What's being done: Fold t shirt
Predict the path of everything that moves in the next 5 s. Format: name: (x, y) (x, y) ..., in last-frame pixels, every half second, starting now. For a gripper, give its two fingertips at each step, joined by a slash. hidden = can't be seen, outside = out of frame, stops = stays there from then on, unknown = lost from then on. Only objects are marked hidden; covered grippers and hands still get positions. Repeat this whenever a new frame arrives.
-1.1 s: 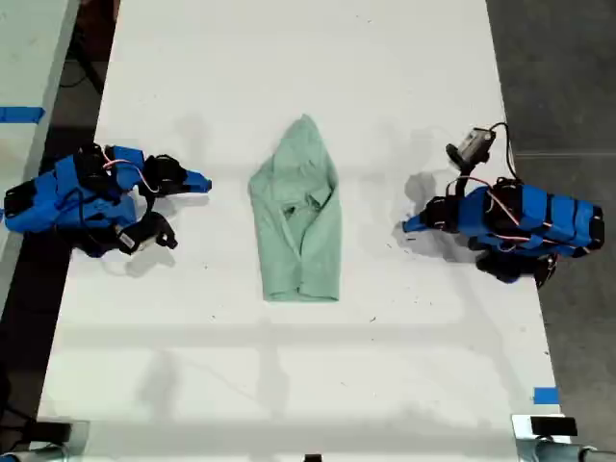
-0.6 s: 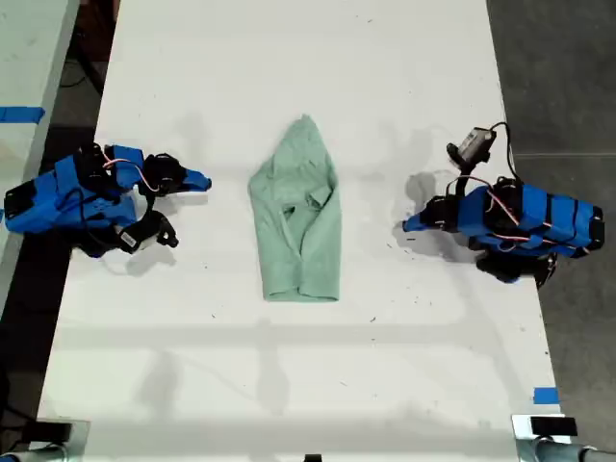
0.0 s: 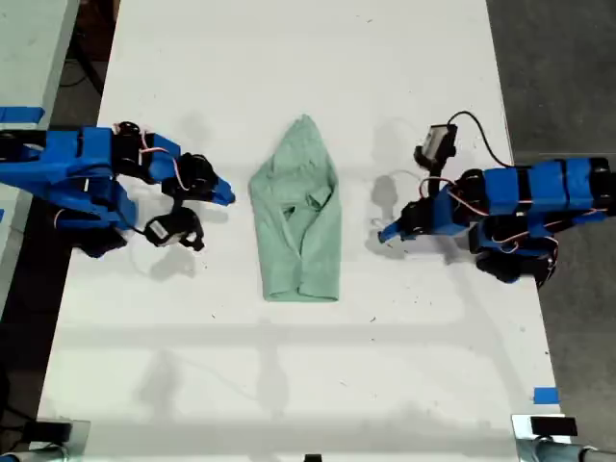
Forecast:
green t-shirt: (296, 214) (296, 214) (296, 214) (295, 215) (295, 215) (294, 211) (286, 189) (275, 176) stops
robot's left gripper: (228, 198)/(229, 197) (252, 249)/(270, 250) (259, 258)/(276, 259) (282, 264)/(283, 264) (280, 264)/(280, 264) (284, 227)/(285, 227) (265, 180)/(266, 179) (254, 146)/(273, 144) (235, 131)/(260, 125) (199, 159)/(215, 151) (206, 241)/(207, 240)
robot's right gripper: (405, 237)/(393, 236) (344, 268)/(319, 269) (339, 275)/(314, 278) (345, 286)/(321, 290) (339, 281)/(336, 282) (321, 236)/(319, 236) (313, 165)/(312, 164) (324, 132)/(319, 129) (335, 142)/(316, 136) (402, 172)/(379, 170) (432, 238)/(429, 238)

